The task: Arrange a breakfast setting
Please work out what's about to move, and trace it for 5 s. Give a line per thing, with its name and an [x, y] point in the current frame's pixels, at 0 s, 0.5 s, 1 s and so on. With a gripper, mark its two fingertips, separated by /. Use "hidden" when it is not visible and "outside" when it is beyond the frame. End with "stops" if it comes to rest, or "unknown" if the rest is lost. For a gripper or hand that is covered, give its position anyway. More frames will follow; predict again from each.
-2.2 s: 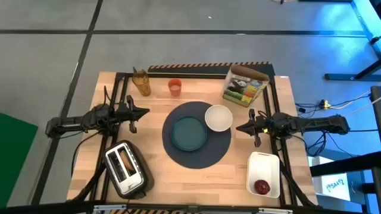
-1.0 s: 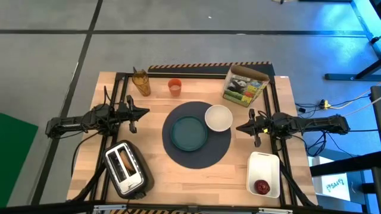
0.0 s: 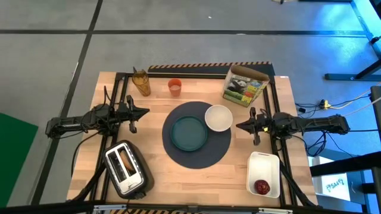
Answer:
robot's left gripper: [150, 110]/[150, 110] [150, 110]/[150, 110] [139, 98]/[139, 98] [141, 91]/[141, 91] [169, 87]/[170, 90] [181, 72]/[183, 80] [184, 79]/[186, 88] [182, 85]/[184, 94] [182, 87]/[185, 96] stops
robot's right gripper: [236, 126]/[236, 126] [242, 108]/[242, 108] [255, 93]/[255, 93] [259, 84]/[262, 79] [269, 79]/[280, 72] [254, 86]/[265, 79] [249, 78]/[258, 71] [248, 78]/[256, 70] [250, 81]/[256, 75] [253, 78]/[261, 66] [250, 82]/[258, 71]

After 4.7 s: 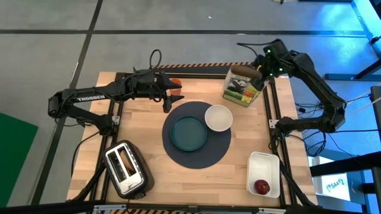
panda cereal box: [245, 86] [245, 84] [245, 78] [232, 78] [223, 87] [209, 91] [190, 103] [192, 103] [196, 103] [199, 102] [200, 102]
robot's left gripper: [182, 87]/[184, 96] [182, 89]/[185, 99] [181, 82]/[185, 93] [196, 76]/[200, 92] [205, 86]/[204, 99] [198, 90]/[198, 97] [171, 97]/[170, 104] [174, 92]/[171, 99] [180, 89]/[177, 94] [186, 89]/[183, 92] [187, 88]/[183, 90]
robot's right gripper: [250, 81]/[257, 70] [247, 87]/[252, 79] [251, 80]/[251, 80] [246, 80]/[246, 80] [240, 87]/[240, 87] [239, 85]/[239, 83] [251, 65]/[258, 57] [245, 71]/[251, 63] [243, 72]/[249, 64] stops

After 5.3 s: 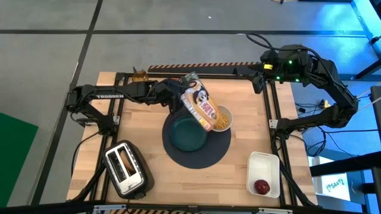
panda cereal box: [199, 102] [196, 102] [194, 101] [190, 100] [190, 101] [190, 102] [191, 94] [192, 80] [194, 106] [195, 100] [195, 91]
robot's left gripper: [186, 87]/[183, 90] [183, 88]/[180, 91] [181, 86]/[178, 89] [177, 91]/[174, 95] [172, 91]/[170, 96] [170, 98]/[169, 103] [177, 93]/[177, 98] [176, 75]/[176, 79] [183, 99]/[183, 101] [182, 95]/[182, 97] [180, 91]/[180, 92]
robot's right gripper: [243, 75]/[248, 68] [243, 75]/[249, 69] [243, 75]/[249, 69] [243, 75]/[249, 68] [243, 75]/[249, 68] [244, 71]/[250, 65] [250, 71]/[254, 64] [250, 65]/[255, 55] [248, 67]/[254, 58] [240, 81]/[247, 73] [232, 99]/[235, 93]

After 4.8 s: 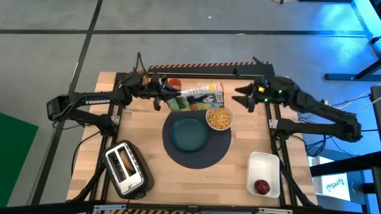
panda cereal box: [195, 97] [195, 82] [195, 68] [194, 64] [193, 65] [194, 66] [199, 77] [203, 91] [204, 97] [215, 92] [233, 84]
robot's left gripper: [181, 92]/[181, 93] [177, 83]/[177, 84] [168, 67]/[168, 67] [161, 67]/[161, 67] [155, 69]/[155, 69] [161, 74]/[161, 75] [181, 88]/[179, 92] [194, 89]/[192, 94] [196, 95]/[196, 95] [197, 88]/[197, 91] [189, 77]/[190, 84]
robot's right gripper: [232, 97]/[235, 90] [236, 100]/[238, 94] [237, 92]/[237, 86] [219, 85]/[218, 74] [211, 77]/[208, 64] [202, 76]/[200, 68] [204, 82]/[204, 80] [210, 95]/[209, 92] [216, 92]/[214, 83] [213, 87]/[213, 87] [234, 70]/[234, 70]

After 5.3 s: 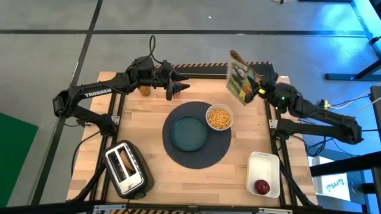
robot's left gripper: [189, 78]/[190, 85] [188, 80]/[190, 87] [189, 90]/[190, 98] [189, 92]/[191, 99] [186, 101]/[187, 110] [181, 88]/[186, 94] [184, 90]/[187, 98] [186, 101]/[187, 108] [127, 140]/[122, 145] [127, 153]/[122, 157] [128, 157]/[124, 160]
robot's right gripper: [247, 77]/[247, 77] [251, 84]/[251, 84] [249, 81]/[257, 78] [254, 71]/[265, 67] [255, 64]/[264, 58] [224, 76]/[228, 67] [227, 98]/[227, 93] [229, 133]/[231, 130] [223, 135]/[225, 131] [222, 132]/[224, 127] [222, 132]/[224, 127]

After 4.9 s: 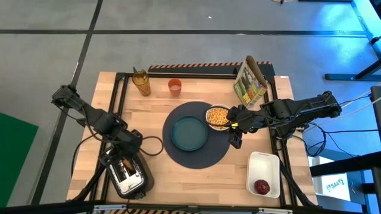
bagel half: [126, 160] [126, 160] [126, 162] [132, 138] [158, 133] [184, 128] [184, 130] stops
robot's left gripper: [129, 156]/[124, 160] [124, 160]/[123, 160] [122, 161]/[122, 161] [144, 142]/[144, 142] [179, 124]/[179, 124] [181, 129]/[181, 129] [177, 128]/[175, 130] [184, 113]/[182, 120] [195, 107]/[194, 114] [195, 107]/[194, 113] [194, 110]/[193, 117]
robot's right gripper: [222, 132]/[224, 127] [222, 132]/[224, 127] [222, 131]/[224, 126] [222, 131]/[223, 126] [225, 130]/[227, 126] [232, 128]/[235, 124] [240, 130]/[244, 127] [251, 159]/[256, 155] [260, 184]/[270, 180] [259, 187]/[264, 186] [261, 187]/[265, 185]

